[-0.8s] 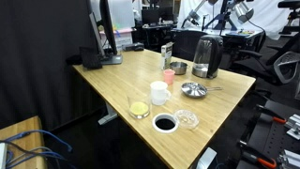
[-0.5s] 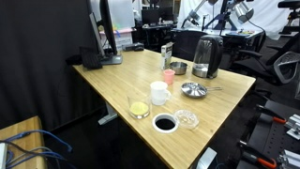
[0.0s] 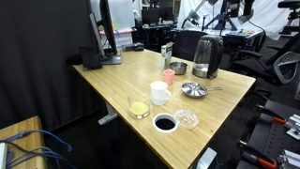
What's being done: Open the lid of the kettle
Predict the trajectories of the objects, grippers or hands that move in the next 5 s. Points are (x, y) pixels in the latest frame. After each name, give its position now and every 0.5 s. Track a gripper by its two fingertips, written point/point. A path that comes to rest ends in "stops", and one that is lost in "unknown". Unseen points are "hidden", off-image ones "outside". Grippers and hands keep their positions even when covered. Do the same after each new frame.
gripper: (245, 16)/(234, 18) (241, 24)/(227, 27) (242, 25)/(226, 28) (246, 32)/(226, 32) (245, 32)/(225, 32) (238, 35)/(218, 36) (232, 41)/(220, 42) (224, 41)/(223, 41) (224, 44)/(223, 44) (222, 43)/(222, 43) (221, 43)/(221, 43)

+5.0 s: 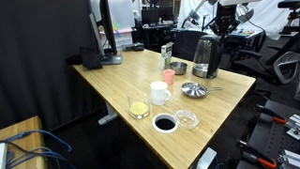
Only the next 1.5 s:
kettle lid: (211, 37) (211, 37) (212, 32) (213, 28)
gripper: (221, 43)/(221, 43) (220, 44)/(220, 44) (220, 46)/(220, 46) (221, 54)/(221, 54)

